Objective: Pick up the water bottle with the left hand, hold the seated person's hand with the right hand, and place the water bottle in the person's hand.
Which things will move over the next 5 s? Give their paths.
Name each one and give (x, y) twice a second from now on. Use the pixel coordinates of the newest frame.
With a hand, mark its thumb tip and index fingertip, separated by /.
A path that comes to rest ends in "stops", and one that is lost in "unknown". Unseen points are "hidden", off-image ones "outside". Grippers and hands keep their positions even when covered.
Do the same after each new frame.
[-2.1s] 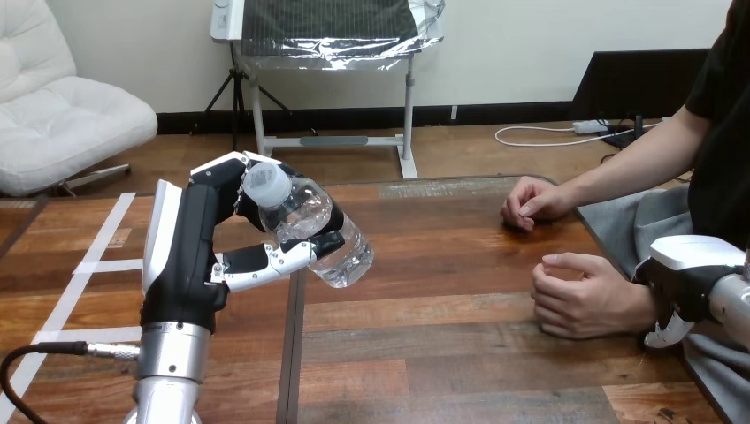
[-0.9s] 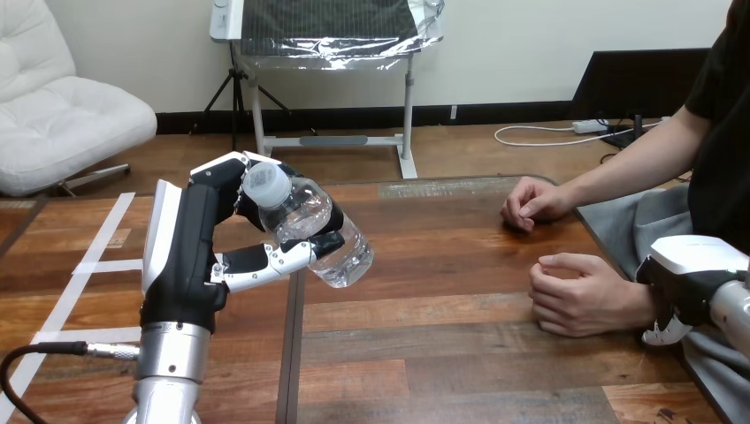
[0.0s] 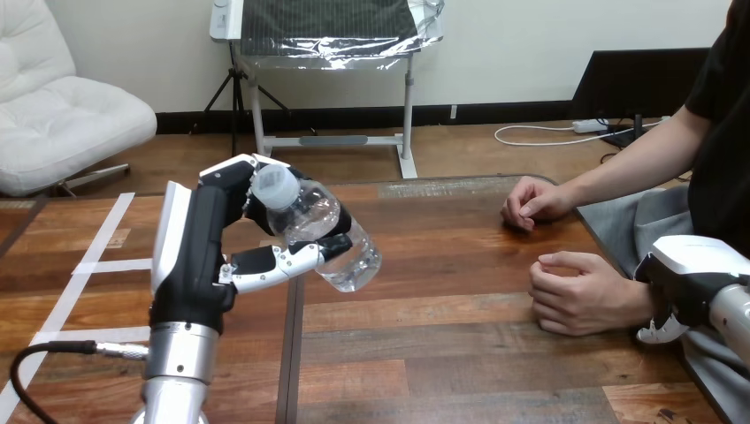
clear plastic water bottle: (319, 230) (336, 234) (361, 232) (388, 226) (415, 216) (432, 213) (439, 217) (443, 217) stops
left robot hand: (348, 241)/(345, 217) (366, 247)/(362, 221) (388, 245)/(386, 221) (415, 241)/(414, 217) (442, 233)/(439, 205) (461, 231)/(458, 203) (467, 234)/(466, 206) (472, 234)/(470, 208) (478, 239)/(476, 214) (476, 236)/(474, 210) (477, 232)/(474, 206)
right robot hand: (637, 336)/(636, 273) (628, 336)/(628, 271) (617, 337)/(621, 266) (608, 331)/(614, 257) (598, 317)/(604, 240) (587, 307)/(591, 224) (573, 300)/(576, 214) (555, 295)/(561, 207) (539, 296)/(543, 203) (533, 293)/(534, 199) (529, 290)/(526, 195)
person's left hand (nearer the camera): (540, 258)/(534, 268) (539, 257)/(532, 267) (535, 251)/(527, 260) (532, 234)/(523, 242) (525, 214)/(516, 224) (516, 218)/(505, 231) (496, 214)/(504, 257) (479, 206)/(478, 270) (473, 199)/(449, 276) (469, 201)/(436, 269) (468, 201)/(428, 262)

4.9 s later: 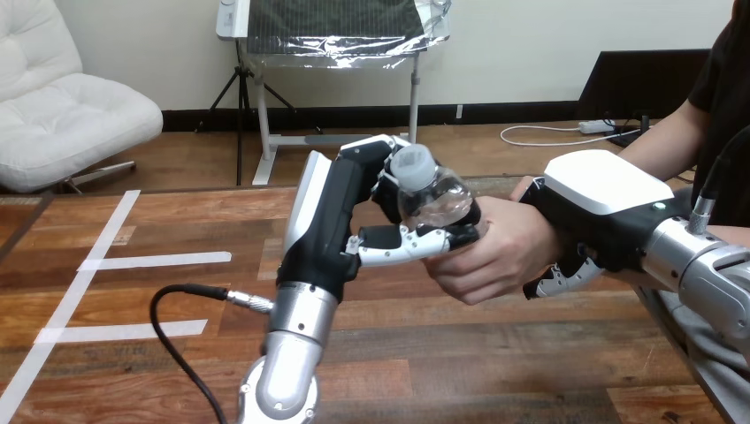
clear plastic water bottle: (444, 218) (453, 211) (459, 208) (464, 214) (469, 223) (473, 229) (473, 224) (472, 221) (469, 228) (461, 240) (467, 245)
left robot hand: (475, 233)/(472, 207) (485, 227)/(482, 202) (493, 226)/(489, 201) (508, 232)/(495, 190) (530, 242)/(500, 170) (546, 248)/(501, 150) (541, 236)/(481, 126) (536, 229)/(465, 111) (526, 230)/(455, 108) (491, 233)/(410, 100) (419, 229)/(358, 112)
right robot hand: (529, 290)/(526, 196) (530, 287)/(525, 192) (534, 286)/(526, 191) (534, 296)/(518, 191) (530, 310)/(505, 191) (525, 323)/(494, 190) (514, 328)/(491, 185) (504, 333)/(490, 183) (491, 332)/(482, 181) (470, 286)/(467, 167) (474, 243)/(475, 144)
person's left hand (nearer the camera): (466, 203)/(427, 264) (476, 197)/(434, 257) (481, 195)/(439, 255) (485, 201)/(443, 261) (489, 210)/(446, 270) (492, 216)/(448, 277) (492, 214)/(446, 273) (492, 214)/(445, 271) (490, 220)/(444, 276) (480, 233)/(441, 284) (485, 239)/(444, 280)

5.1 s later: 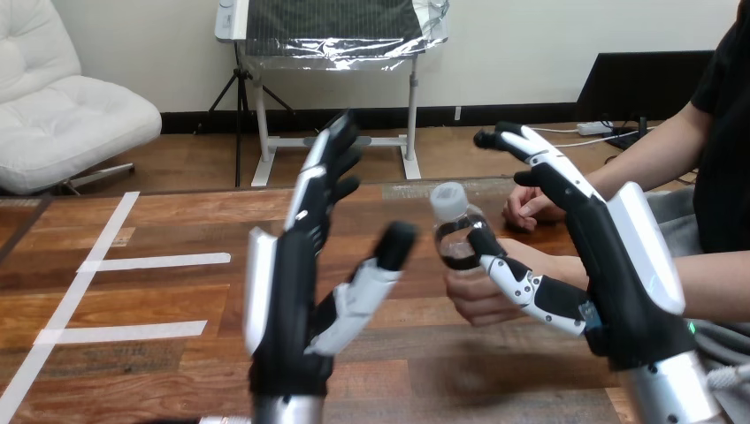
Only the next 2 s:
clear plastic water bottle: (469, 246) (485, 225) (510, 201) (533, 179) (545, 171)
left robot hand: (403, 228)/(348, 116) (359, 231)/(323, 123) (340, 234)/(316, 116) (319, 229)/(307, 115) (318, 227)/(308, 116)
person's left hand (nearer the camera): (486, 240)/(445, 279) (504, 227)/(463, 260) (528, 209)/(487, 236) (551, 194)/(502, 213) (562, 191)/(510, 203)
person's right hand (farther from the camera): (523, 212)/(530, 226) (518, 210)/(524, 224) (515, 209)/(520, 224) stops

